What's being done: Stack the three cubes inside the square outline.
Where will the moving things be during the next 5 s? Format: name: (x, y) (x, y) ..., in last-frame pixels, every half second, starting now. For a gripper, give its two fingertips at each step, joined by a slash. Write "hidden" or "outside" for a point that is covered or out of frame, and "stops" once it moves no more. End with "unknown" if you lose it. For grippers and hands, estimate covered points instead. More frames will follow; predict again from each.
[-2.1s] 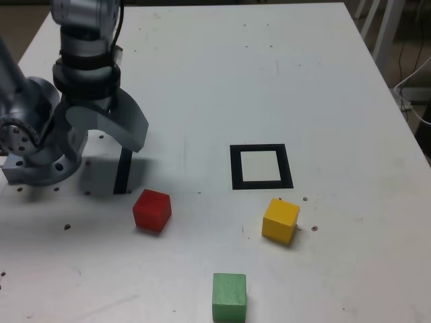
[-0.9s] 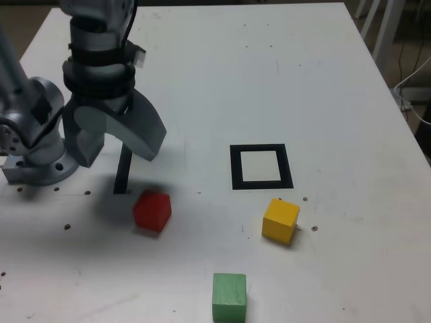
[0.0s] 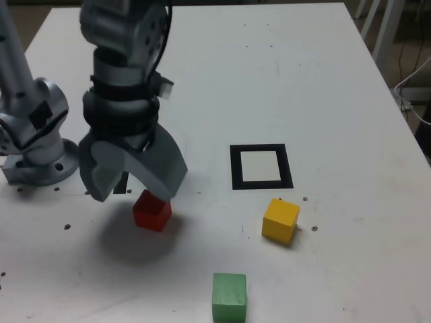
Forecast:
red cube: (152, 211) (152, 211) (152, 211) (158, 206) (174, 198) (223, 175) (246, 160) (253, 156) (257, 157) stops
gripper: (174, 212)/(112, 192) (175, 235)/(122, 214) (156, 233)/(135, 225) (160, 232)/(139, 224) (186, 217)/(164, 209) (236, 193)/(215, 189) (257, 176)/(236, 173) (263, 174)/(243, 171) (269, 175)/(247, 172) (298, 176)/(243, 167) (290, 154)/(231, 148)

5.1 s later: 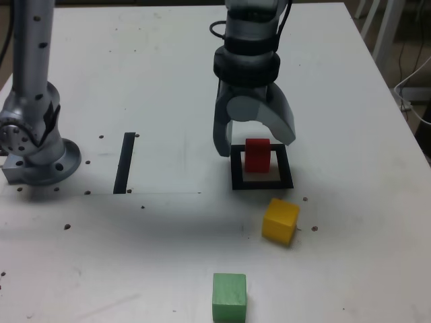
yellow cube: (281, 221) (281, 221) (281, 221) (281, 221) (281, 221) (278, 221) (272, 205) (258, 160) (246, 129) (253, 127) (258, 127)
gripper: (290, 155)/(230, 148) (301, 186)/(235, 170) (308, 225)/(242, 198) (312, 246)/(249, 216) (287, 248)/(258, 232) (283, 247)/(262, 237) (279, 246)/(259, 235) (270, 176)/(248, 169) (255, 145)/(234, 141) (266, 143)/(245, 140) (269, 149)/(249, 146)

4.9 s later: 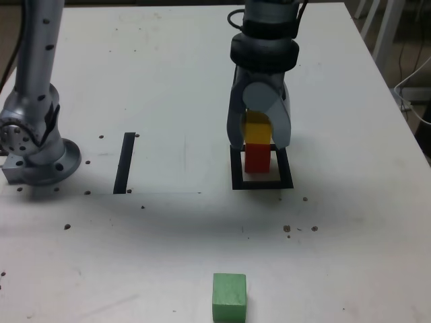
yellow cube: (258, 126) (257, 130) (257, 133) (258, 137) (259, 139) (259, 139) (259, 139) (259, 139) (259, 139) hidden hidden
gripper: (269, 148)/(249, 146) (269, 153)/(249, 149) (267, 155)/(247, 152) (292, 161)/(246, 154) (298, 166)/(243, 156) (294, 133)/(231, 128) (279, 168)/(211, 153) (257, 207)/(184, 192) (245, 266)/(167, 247) (263, 299)/(185, 278) (265, 322)/(196, 297)

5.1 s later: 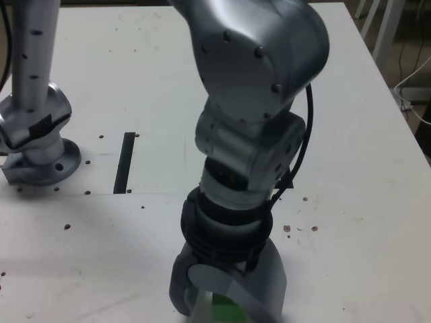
green cube: (230, 297) (230, 297) (223, 297) (217, 270) (225, 199) (241, 140) (255, 115) (261, 111) (261, 113) (260, 117) (260, 120)
gripper: outside/(199, 301) (234, 314)/(209, 304) (234, 314)/(209, 304) (227, 294)/(202, 284) (242, 209)/(217, 204) (254, 152)/(230, 149) (271, 125)/(247, 123) (275, 125)/(252, 123) (275, 125)/(253, 123) (273, 131)/(251, 128) (296, 137)/(248, 130)

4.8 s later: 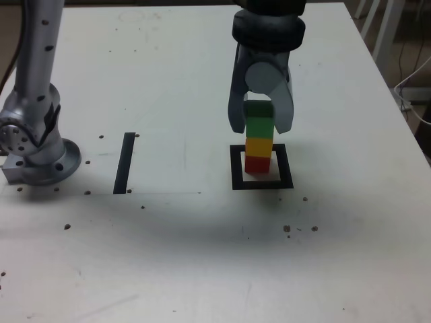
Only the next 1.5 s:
gripper: (278, 134)/(250, 130) (300, 139)/(248, 131) (283, 113)/(220, 107) (214, 119)/(152, 114)

